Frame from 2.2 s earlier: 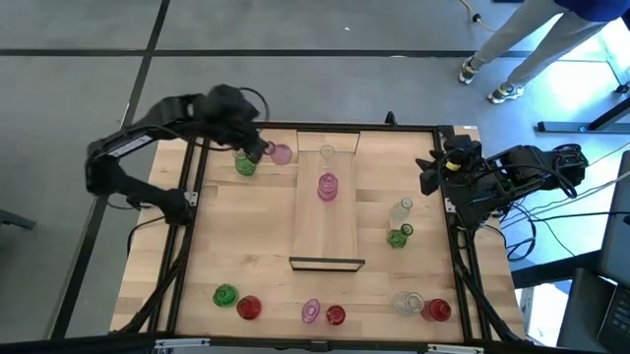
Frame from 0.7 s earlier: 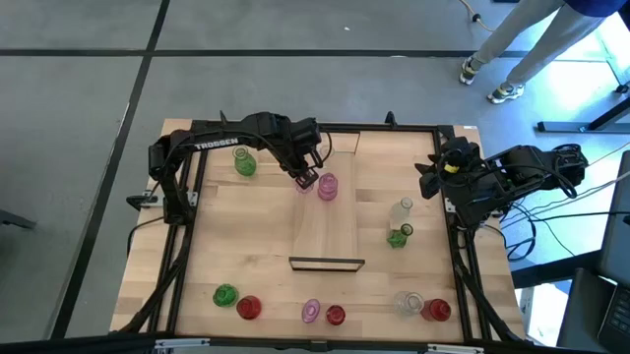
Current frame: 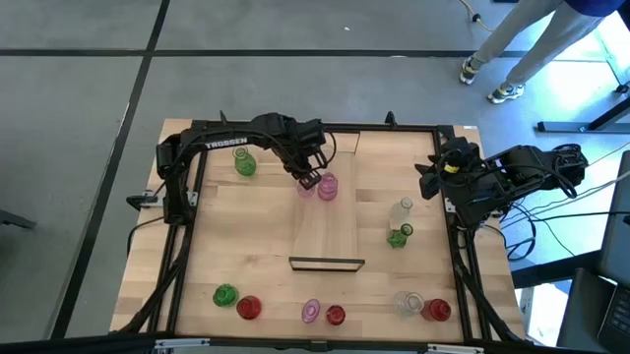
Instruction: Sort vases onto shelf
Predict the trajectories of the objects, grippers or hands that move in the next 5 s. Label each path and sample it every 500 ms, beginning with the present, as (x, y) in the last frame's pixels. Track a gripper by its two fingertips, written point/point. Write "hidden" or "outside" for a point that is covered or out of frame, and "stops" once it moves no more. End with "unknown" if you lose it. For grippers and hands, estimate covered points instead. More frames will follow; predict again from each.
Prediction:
robot's left gripper: (305, 178)/(305, 178) (303, 181)/(303, 182) (305, 181)/(306, 182) (305, 180)/(305, 180) (304, 180)/(305, 180) (303, 179)/(304, 180) (301, 178)/(304, 181) (301, 180)/(304, 184) (303, 178)/(306, 182) (299, 170)/(302, 173) (281, 145)/(284, 148)
robot's right gripper: (416, 164)/(428, 157) (416, 165)/(428, 157) (416, 166)/(427, 159) (416, 168)/(427, 160) (416, 168)/(427, 160) (416, 168)/(427, 160) (416, 168)/(427, 160) (416, 168)/(427, 160) (416, 168)/(427, 160) (416, 169)/(427, 161) (419, 185)/(429, 177)

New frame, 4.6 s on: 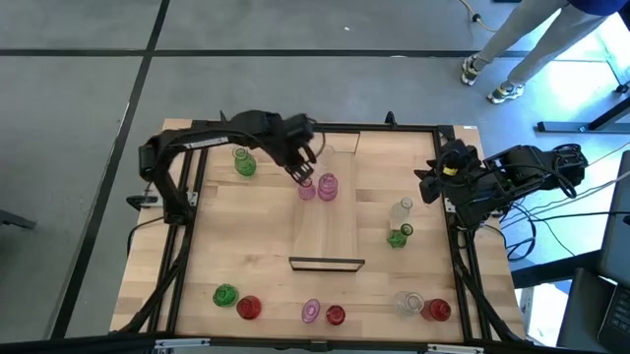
clear glass vase: (401, 210) (401, 210) (401, 210) (401, 210) (401, 210) (398, 210) (383, 178) (368, 155) (354, 152) (346, 158) (344, 160)
robot's left gripper: (296, 164)/(299, 168) (277, 144)/(280, 148) (269, 142)/(272, 146) stops
robot's right gripper: (416, 171)/(426, 163) (419, 191)/(429, 184) (417, 204)/(428, 201) (408, 198)/(420, 194) (406, 203)/(412, 200) (403, 206)/(404, 206) (388, 177)/(388, 177) (373, 156)/(373, 156) (364, 148)/(364, 148) (355, 156)/(355, 156) (351, 159)/(351, 159)

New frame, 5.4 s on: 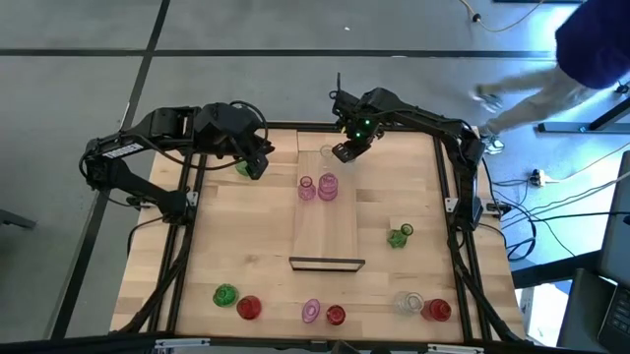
robot's left gripper: (271, 145)/(274, 149) (271, 145)/(274, 149) (271, 145)/(273, 149) (271, 145)/(273, 149) (271, 145)/(273, 149) (271, 145)/(273, 149) (267, 150)/(269, 154) (244, 158)/(248, 162) (234, 142)/(238, 144) (223, 137)/(227, 138) (234, 161)/(238, 162)
robot's right gripper: (352, 159)/(352, 159) (351, 161)/(351, 161) (348, 159)/(348, 159) (351, 161)/(355, 159) (350, 160)/(354, 157) (350, 155)/(354, 153) (360, 151)/(364, 148) (377, 160)/(381, 154) (393, 170)/(397, 164) stops

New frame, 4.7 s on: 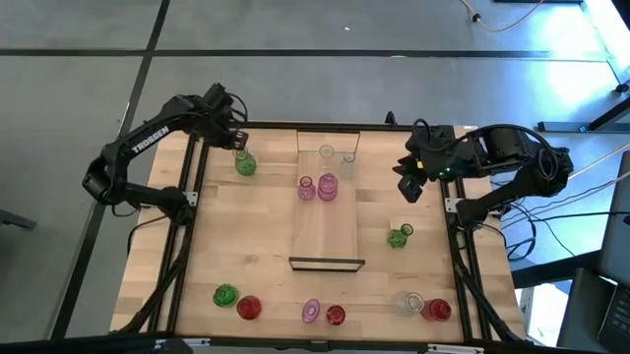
round green glass vase: (245, 163) (246, 165) (249, 170) (280, 184) (295, 208) (304, 216) stops
robot's left gripper: (232, 148)/(236, 149) (239, 163)/(242, 163) (241, 165)/(243, 165) (267, 176)/(269, 178) (299, 201)/(301, 203) (299, 205)/(301, 207) (304, 205)/(306, 207) stops

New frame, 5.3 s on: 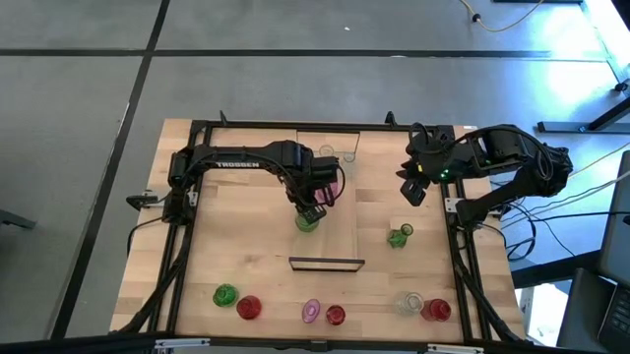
faceted green glass vase: (399, 237) (399, 237) (399, 237) (399, 237) (399, 237) (399, 237) (399, 237) (399, 237) (398, 238) (392, 232) (379, 214)
robot's left gripper: (304, 208)/(306, 212) (304, 208)/(306, 212) (303, 208)/(306, 214) (301, 206)/(304, 212) (304, 201)/(308, 206) (297, 166)/(302, 172) (269, 143)/(274, 149) stops
robot's right gripper: (398, 172)/(402, 166) (398, 173)/(402, 167) (398, 173)/(402, 167) (398, 174)/(402, 169) (398, 174)/(402, 169) (403, 182)/(407, 176) (410, 225)/(413, 221) (410, 229)/(414, 226) (408, 229)/(413, 226) (403, 228)/(404, 228) (395, 210)/(395, 210)

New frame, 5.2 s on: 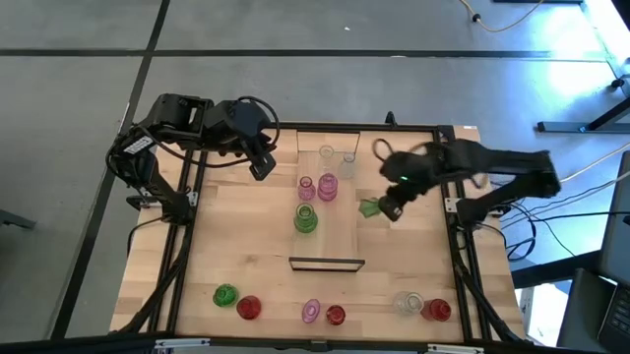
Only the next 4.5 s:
faceted green glass vase: (374, 207) (351, 218) (336, 212) (330, 220) stops
robot's right gripper: (383, 201)/(383, 201) (359, 210)/(359, 210) (343, 205)/(343, 205) (335, 211)/(335, 211) (333, 212)/(333, 212) (332, 211)/(332, 211) stops

